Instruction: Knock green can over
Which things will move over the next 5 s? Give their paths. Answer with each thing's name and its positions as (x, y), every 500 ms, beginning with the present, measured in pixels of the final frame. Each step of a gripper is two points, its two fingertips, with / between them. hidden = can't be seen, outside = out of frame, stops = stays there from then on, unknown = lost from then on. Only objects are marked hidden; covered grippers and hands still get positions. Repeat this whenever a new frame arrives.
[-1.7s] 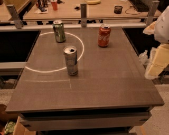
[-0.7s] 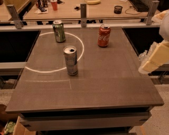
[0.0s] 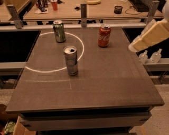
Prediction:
robot gripper: (130, 49)/(151, 0) (119, 38)/(136, 0) (108, 26)/(122, 0) (100, 18)/(111, 0) (98, 16)/(107, 0) (91, 18)/(100, 0) (77, 21)/(86, 4) (65, 25)/(74, 11) (63, 30)/(71, 17) (62, 35)/(69, 22) (61, 38)/(66, 25)

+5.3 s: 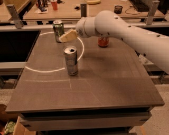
green soda can: (59, 31) (59, 31) (59, 31) (59, 31) (59, 31) (58, 32) (55, 32) (56, 31) (61, 24) (70, 17) (79, 13)
robot gripper: (60, 40)/(65, 27) (58, 40)/(64, 26) (57, 39)/(63, 26) (52, 38)/(59, 24) (48, 37)/(56, 24) (46, 36)/(53, 25) (47, 34)/(52, 27) (49, 32)/(53, 27) (54, 26)/(57, 21) (62, 20)/(65, 14) (71, 16)/(74, 10)

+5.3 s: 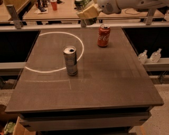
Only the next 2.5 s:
green soda can: (86, 10) (93, 12) (97, 18) (99, 34) (97, 47) (92, 56)
robot gripper: (77, 14)/(81, 7) (86, 20)/(86, 9) (95, 31)/(88, 15) (102, 46)/(90, 32) (103, 58)/(88, 45) (99, 66)/(83, 54)

